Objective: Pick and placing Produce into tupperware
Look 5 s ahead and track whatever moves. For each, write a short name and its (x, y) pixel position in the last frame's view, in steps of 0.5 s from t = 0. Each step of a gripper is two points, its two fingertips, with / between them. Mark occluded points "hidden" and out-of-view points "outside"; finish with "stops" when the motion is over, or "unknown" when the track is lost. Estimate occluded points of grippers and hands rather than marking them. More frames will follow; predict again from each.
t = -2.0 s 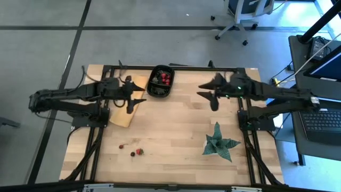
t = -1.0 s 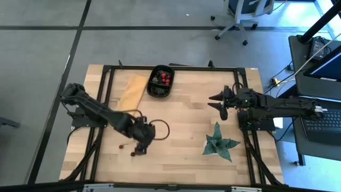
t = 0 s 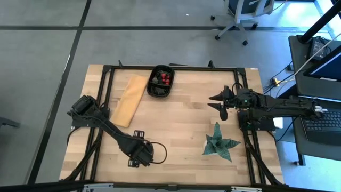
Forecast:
robot's left gripper: (140, 144)/(139, 153) (141, 145)/(140, 154) (140, 145)/(141, 154) (140, 147)/(140, 156) (141, 148)/(141, 154) (142, 145)/(143, 150) (152, 115)/(154, 119) (160, 83)/(163, 86) (159, 78)/(162, 81) stops

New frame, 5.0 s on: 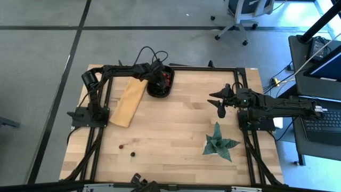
robot's left gripper: (158, 79)/(162, 81) (161, 79)/(165, 81) (161, 72)/(167, 76) (151, 79)/(153, 87) (135, 118)/(138, 125) (131, 140)/(138, 145) (131, 149)/(139, 153) (129, 152)/(137, 155) (131, 154)/(139, 157) (131, 154)/(137, 157) (132, 153)/(136, 156)

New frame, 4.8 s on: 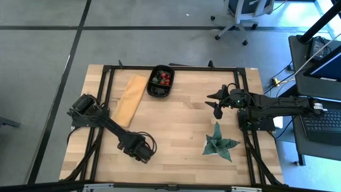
dark blackberry: hidden hidden hidden (165, 103) (164, 80) (165, 74) hidden hidden hidden hidden hidden
robot's left gripper: (132, 154)/(136, 157) (135, 151)/(138, 154) (152, 137)/(154, 139) (166, 101)/(168, 102) (163, 69)/(165, 71) (161, 66)/(164, 67) (161, 74)/(164, 76) (162, 76)/(164, 78) (161, 75)/(165, 78) (159, 60)/(165, 65) (141, 76)/(144, 82)
robot's right gripper: (205, 102)/(207, 97) (205, 102)/(207, 97) (205, 102)/(207, 97) (205, 102)/(206, 96) (204, 101)/(206, 95) (205, 97)/(207, 92) stops

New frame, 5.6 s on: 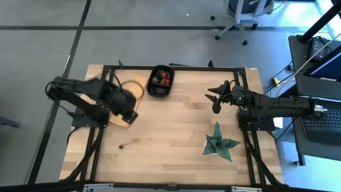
red cherry with stem: (121, 147) (121, 147) hidden hidden hidden hidden hidden hidden (160, 119) (165, 85) (164, 71)
robot's left gripper: (123, 113)/(130, 118) (117, 135)/(124, 139) (117, 141)/(123, 144) (118, 144)/(124, 148) (120, 144)/(125, 149) (120, 146)/(125, 150) (122, 147)/(124, 149) (134, 150)/(136, 151) (167, 115)/(167, 117) (167, 79)/(168, 80) (161, 63)/(162, 64)

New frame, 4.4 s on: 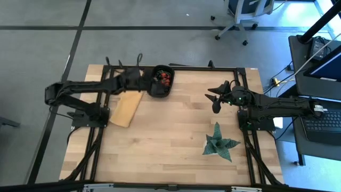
red cherry with stem: (166, 88) (164, 74) hidden hidden hidden (163, 77) stops
robot's left gripper: (167, 85)/(168, 86) (160, 63)/(162, 64) (163, 70)/(165, 71) (163, 76)/(165, 77) (164, 76)/(165, 77) (163, 73)/(167, 76) (159, 58)/(162, 62) (141, 80)/(142, 85) (133, 88)/(134, 93) (133, 91)/(133, 96) (134, 93)/(135, 98)
robot's right gripper: (205, 95)/(208, 90) (205, 95)/(208, 90) (205, 94)/(208, 89) (205, 94)/(208, 89) (205, 94)/(208, 89) (205, 94)/(208, 89) (209, 87)/(212, 82) (217, 85)/(220, 81) (230, 80)/(234, 76) (234, 78)/(238, 74) (233, 78)/(237, 75)

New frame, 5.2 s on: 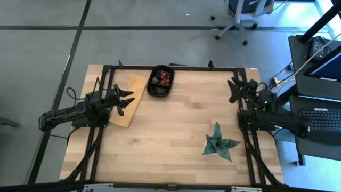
robot's right gripper: (228, 80)/(232, 77) (224, 82)/(227, 79) (221, 85)/(224, 81) stops

